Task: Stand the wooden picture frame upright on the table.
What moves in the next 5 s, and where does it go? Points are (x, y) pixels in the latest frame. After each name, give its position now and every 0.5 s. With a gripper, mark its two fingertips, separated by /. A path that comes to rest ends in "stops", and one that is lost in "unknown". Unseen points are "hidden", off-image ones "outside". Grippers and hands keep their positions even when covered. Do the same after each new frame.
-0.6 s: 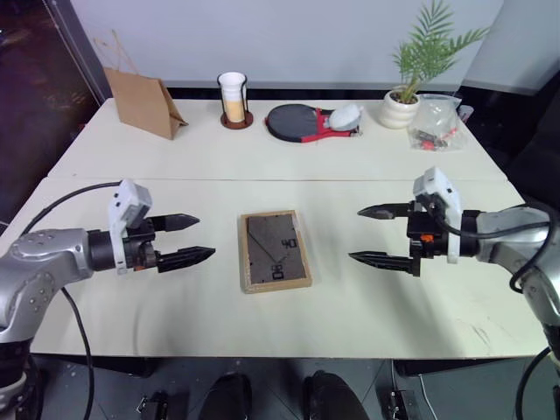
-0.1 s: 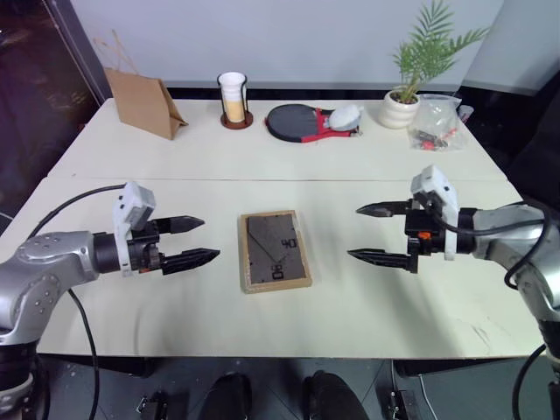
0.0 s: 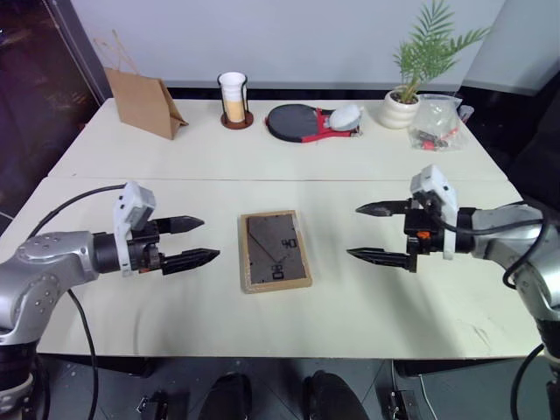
wooden picture frame: (275, 250) (275, 250) (275, 250) (272, 253) (266, 260) (264, 262) (262, 261) (254, 260) (251, 255) (261, 241) (270, 241)
left gripper: (206, 222)/(220, 252) (219, 233)/(226, 250) (232, 244)/(232, 249) (238, 259)/(237, 262) (228, 267)/(227, 269) (231, 265)/(225, 268) (244, 265)/(231, 268) (248, 271)/(236, 274) (246, 272)/(241, 274) (249, 260)/(245, 263) (258, 262)/(254, 265)
right gripper: (355, 210)/(346, 250) (337, 221)/(332, 244) (319, 232)/(318, 238) (304, 257)/(304, 260) (310, 267)/(310, 270) (313, 269)/(313, 272) (305, 271)/(305, 274) (287, 271)/(287, 274) (286, 266)/(286, 269) (310, 235)/(310, 238) (284, 191)/(274, 229)

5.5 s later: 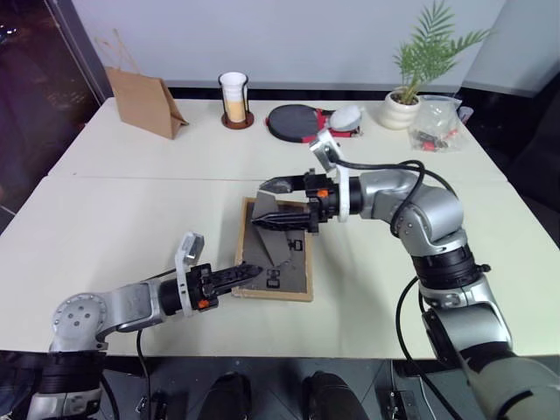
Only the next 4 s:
wooden picture frame: (275, 249) (273, 246) (271, 245) (272, 244) (275, 241) (272, 233) (273, 220) (273, 226) (283, 226)
left gripper: (263, 269)/(259, 272) (262, 266)/(257, 269) (261, 265)/(257, 268) (261, 263)/(256, 267) (263, 261)/(258, 264) (237, 251)/(235, 261) (178, 229)/(194, 249) (200, 227)/(216, 248) (213, 230)/(229, 255)
right gripper: (258, 186)/(250, 220) (283, 173)/(273, 212) (317, 156)/(305, 199) (318, 172)/(315, 211) (278, 194)/(285, 222) (280, 216)/(282, 225) (285, 238)/(282, 248) (281, 246)/(278, 255) (320, 253)/(325, 279)

